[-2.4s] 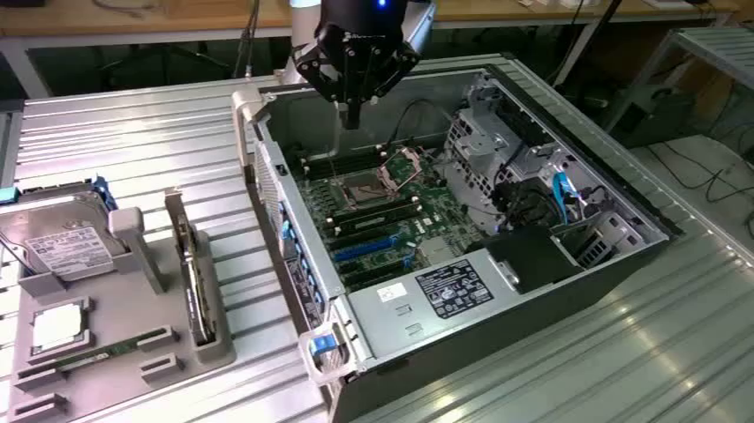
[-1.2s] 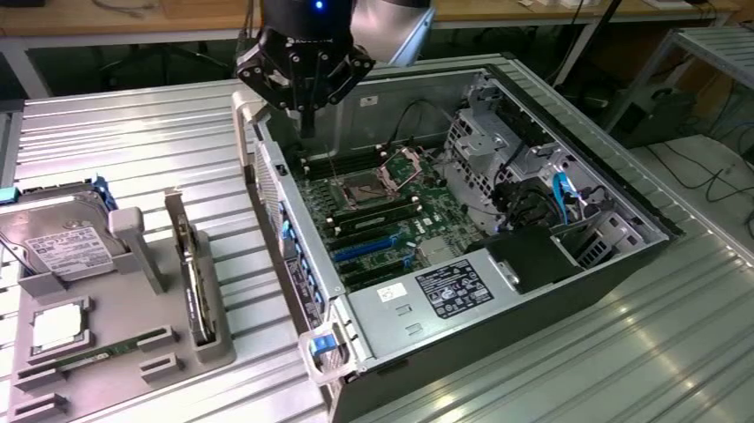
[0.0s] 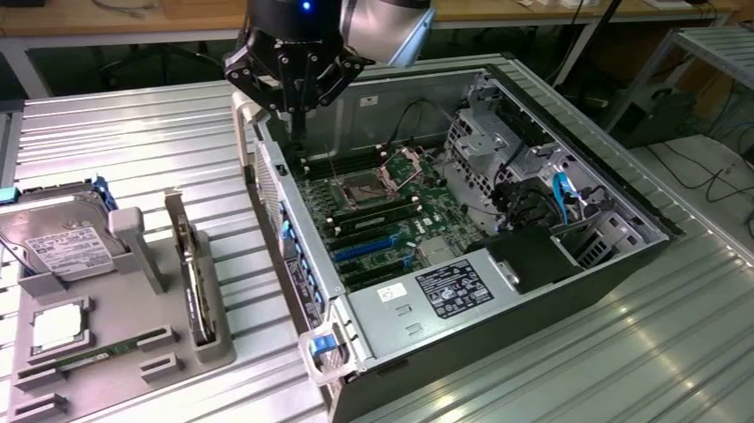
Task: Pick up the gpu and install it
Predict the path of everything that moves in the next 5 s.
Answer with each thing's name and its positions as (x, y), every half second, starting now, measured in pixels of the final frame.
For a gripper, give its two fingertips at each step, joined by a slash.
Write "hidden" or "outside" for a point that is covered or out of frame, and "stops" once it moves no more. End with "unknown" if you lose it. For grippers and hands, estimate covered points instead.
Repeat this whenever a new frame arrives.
gripper: (298, 134)/(297, 134) (292, 135)/(292, 135) (288, 136)/(288, 136) (286, 137)/(286, 137) (284, 139)/(284, 139) (283, 143)/(283, 143) (282, 145)/(281, 145) (279, 146)/(278, 146) (273, 147)/(272, 148) (268, 148)/(267, 148) (264, 149)/(263, 149)

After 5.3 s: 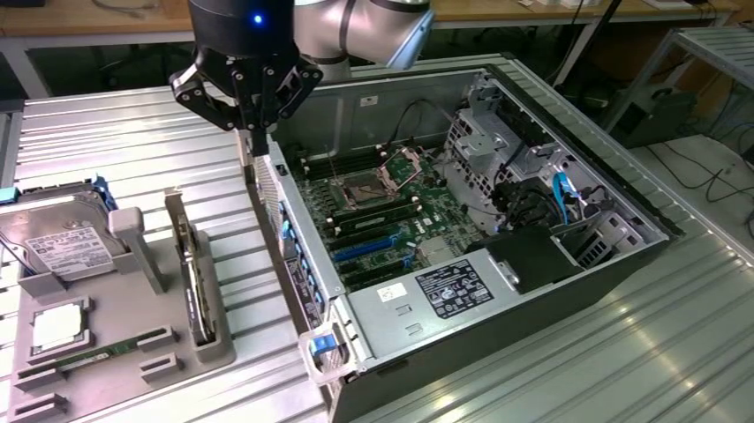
gripper: (260, 150)/(259, 150) (254, 151)/(253, 151) (249, 152)/(248, 152) (237, 154)/(237, 154) (227, 156)/(227, 156) (215, 159)/(215, 159) (200, 163)/(199, 163) (189, 171)/(188, 171) (179, 180)/(179, 180) (170, 187)/(170, 187) (154, 193)/(153, 193)

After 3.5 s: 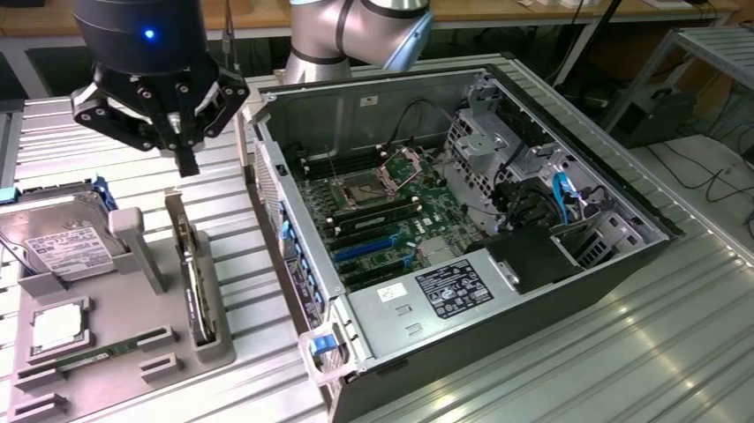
gripper: (189, 171)/(188, 171) (179, 180)/(179, 180) (170, 187)/(170, 187) (154, 193)/(153, 193) (138, 198)/(137, 199) (128, 203)/(127, 203) (129, 212)/(128, 213) (139, 217)/(139, 217) (150, 224)/(149, 224) (152, 231)/(152, 231) (152, 231)/(152, 231)

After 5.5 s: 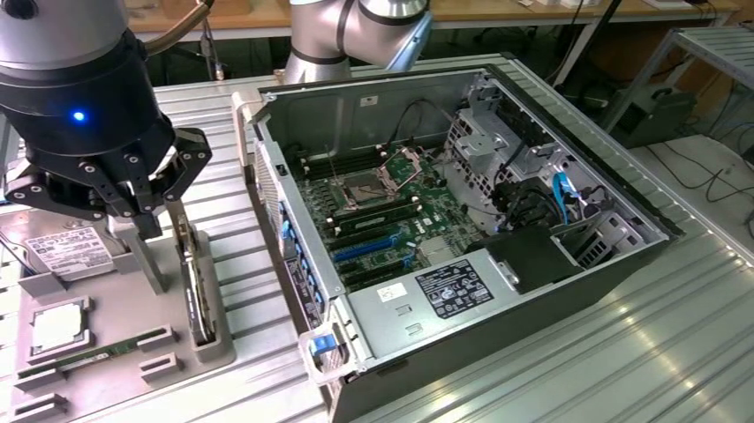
gripper: (152, 231)/(152, 231) (156, 230)/(148, 232) (171, 225)/(131, 236) (184, 219)/(114, 239) (188, 217)/(110, 239) (192, 217)/(116, 239) (195, 221)/(120, 243) (193, 222)/(121, 243) (188, 227)/(125, 245) (186, 231)/(122, 248) (184, 233)/(120, 250)

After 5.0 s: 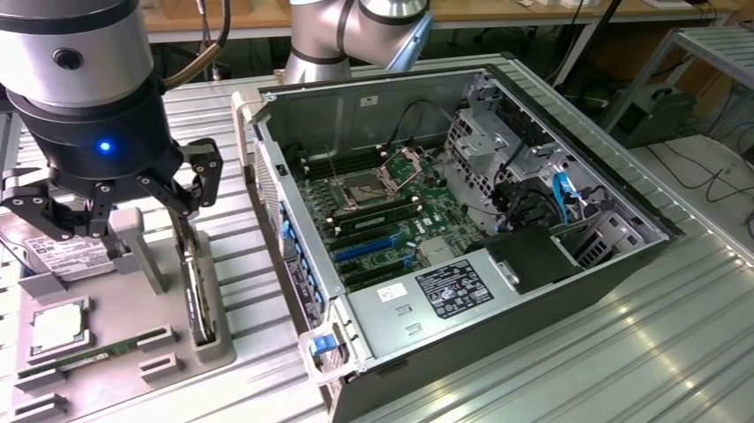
gripper: (184, 233)/(120, 250) (182, 234)/(120, 251) (179, 237)/(126, 251) (182, 239)/(129, 253) (187, 239)/(136, 254) (191, 243)/(141, 258) (194, 248)/(145, 263) (197, 253)/(149, 268) (200, 257)/(153, 272) (202, 262)/(156, 277) (204, 267)/(159, 281)

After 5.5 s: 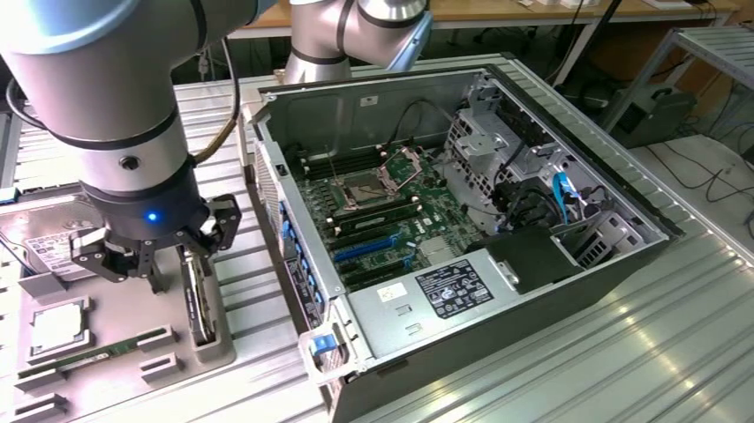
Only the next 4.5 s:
gripper: (205, 271)/(161, 286) (207, 275)/(164, 289) (210, 281)/(168, 295) (211, 284)/(170, 298) (211, 285)/(170, 299) (211, 285)/(170, 299) (211, 285)/(170, 299) (213, 285)/(172, 298) stops

